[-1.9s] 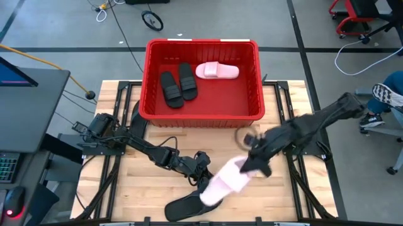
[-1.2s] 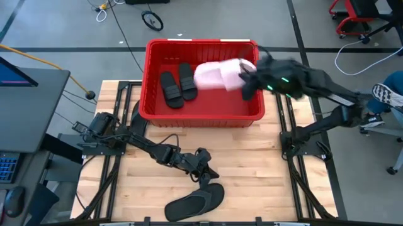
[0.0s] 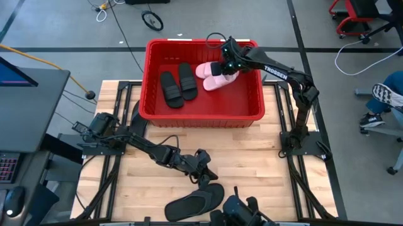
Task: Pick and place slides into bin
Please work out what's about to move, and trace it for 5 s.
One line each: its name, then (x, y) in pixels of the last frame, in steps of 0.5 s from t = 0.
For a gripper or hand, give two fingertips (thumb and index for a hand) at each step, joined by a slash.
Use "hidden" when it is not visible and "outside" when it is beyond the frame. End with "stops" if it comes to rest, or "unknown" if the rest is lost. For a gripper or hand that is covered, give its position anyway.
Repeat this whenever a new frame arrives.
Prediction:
pink slide with pale strap: (221, 80) (220, 68) (237, 85) (238, 87) (231, 87) (222, 87) (221, 86) (221, 87) (221, 83) (224, 84) (225, 87)
robot's left gripper: (218, 178)/(218, 178) (218, 178)/(218, 178) (229, 155)/(229, 156) (226, 87)/(230, 93) (219, 63)/(226, 71) (217, 64)/(223, 72) (219, 67)/(224, 74) (218, 71)/(219, 72) (212, 64)/(213, 64) (211, 69)/(212, 68) (210, 79)/(211, 77)
robot's right gripper: (220, 74)/(220, 74) (226, 64)/(226, 64) (244, 80)/(244, 80) (246, 83)/(246, 83) (239, 81)/(239, 81) (229, 82)/(229, 82) (228, 81)/(228, 81) (231, 77)/(231, 73) (245, 59)/(249, 52) (257, 58)/(262, 53) (256, 60)/(261, 54)

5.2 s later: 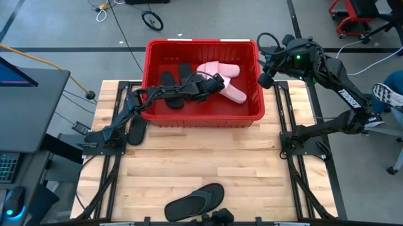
robot's left gripper: (209, 83)/(211, 81) (209, 86)/(214, 82) (202, 95)/(208, 94) (220, 88)/(221, 88) (224, 100)/(224, 100) (222, 101)/(222, 101) (226, 85)/(226, 85) (224, 92)/(224, 92) (219, 58)/(219, 58) (201, 33)/(201, 33) (201, 32)/(201, 32)
robot's right gripper: (256, 60)/(260, 54) (258, 64)/(262, 58) (261, 70)/(265, 64) (263, 75)/(267, 68) (263, 74)/(266, 68) (261, 72)/(265, 66) (261, 72)/(265, 66) (246, 83)/(247, 80) (240, 87)/(240, 87) (235, 97)/(235, 97) (238, 97)/(238, 97)

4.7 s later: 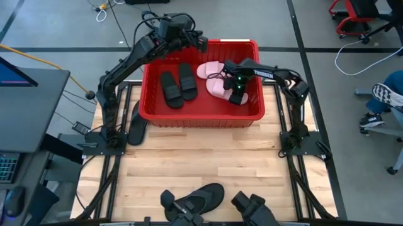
pink slide with pale strap: (227, 91) (222, 82) (222, 82) (222, 82) (222, 82) (222, 85) stops
robot's left gripper: (201, 32)/(201, 32) (201, 32)/(201, 32) (202, 35)/(202, 35) (208, 45)/(208, 45) (215, 53)/(215, 53) (215, 54)/(215, 55) (188, 45)/(189, 45) (167, 89)/(172, 93) (161, 139)/(167, 145) (129, 148)/(135, 152) (131, 140)/(135, 144)
robot's right gripper: (237, 99)/(237, 99) (236, 86)/(236, 86) (235, 80)/(235, 80) (236, 98)/(236, 98) (232, 109)/(232, 109) (231, 109)/(231, 109) (247, 88)/(247, 87) (258, 112)/(259, 109) (245, 122)/(246, 118) (234, 124)/(235, 120) (230, 123)/(231, 120)

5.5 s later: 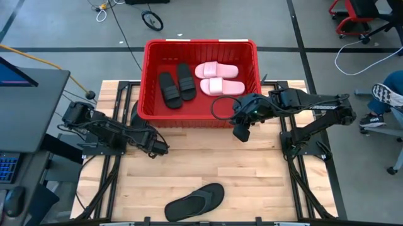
black flip-flop: (139, 122) (139, 122) (139, 122) (138, 122) (138, 122) (138, 123) (138, 125) (137, 126) (148, 135) (164, 139) (176, 100)
robot's left gripper: (140, 141)/(145, 145) (139, 142)/(144, 146) (138, 144)/(140, 145) (153, 148)/(153, 148) (144, 145)/(147, 148) (131, 133)/(139, 137) (129, 123)/(135, 125) (130, 124)/(134, 126) (141, 135)/(141, 135) (158, 144)/(158, 144) (165, 95)/(165, 95)

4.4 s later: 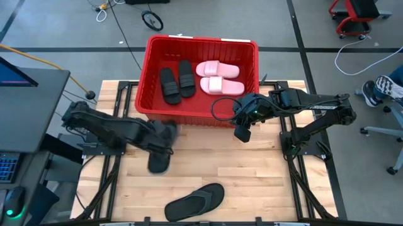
black flip-flop: (162, 147) (174, 107) (180, 90) (179, 97) (177, 99) (178, 98) (179, 96) stops
robot's left gripper: (153, 145)/(153, 145) (164, 106)/(164, 106) (178, 75)/(178, 75) (175, 89)/(176, 89) (173, 92)/(174, 96) (178, 70)/(184, 78) (182, 47)/(189, 55) (189, 50)/(194, 59) (186, 62)/(190, 71) stops
robot's right gripper: (230, 123)/(231, 120) (230, 123)/(231, 120) (228, 123)/(229, 119) (228, 123)/(229, 119) (228, 123)/(229, 119) (230, 141)/(231, 138) (221, 172)/(221, 170) (220, 195)/(219, 189) (211, 195)/(209, 188) (214, 198)/(211, 192) (209, 195)/(207, 188)

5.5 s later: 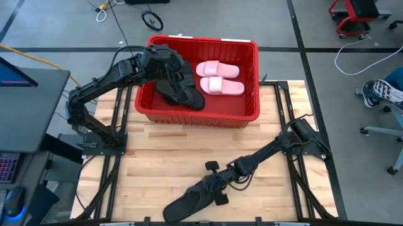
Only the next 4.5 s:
black flip-flop: (190, 201) (194, 191) (207, 146) (220, 100) (221, 104) (223, 107) stops
hand on the left: outside outside outside outside outside outside (161, 220)/(160, 200) (165, 220)/(162, 201) (169, 222)/(166, 204) (169, 223)/(166, 207)
robot's left gripper: (186, 63)/(190, 70) (187, 63)/(190, 70) (181, 57)/(184, 62) (181, 54)/(185, 60) (180, 54)/(184, 60) (173, 56)/(179, 65) (181, 71)/(182, 80) (183, 79)/(182, 87) (179, 81)/(178, 88) (180, 85)/(179, 92)
robot's right gripper: (205, 189)/(205, 188) (204, 178)/(204, 178) (233, 119)/(233, 119) (232, 93)/(232, 93) (233, 102)/(233, 101) (232, 100)/(233, 94) (236, 96)/(238, 89) (234, 93)/(237, 86) stops

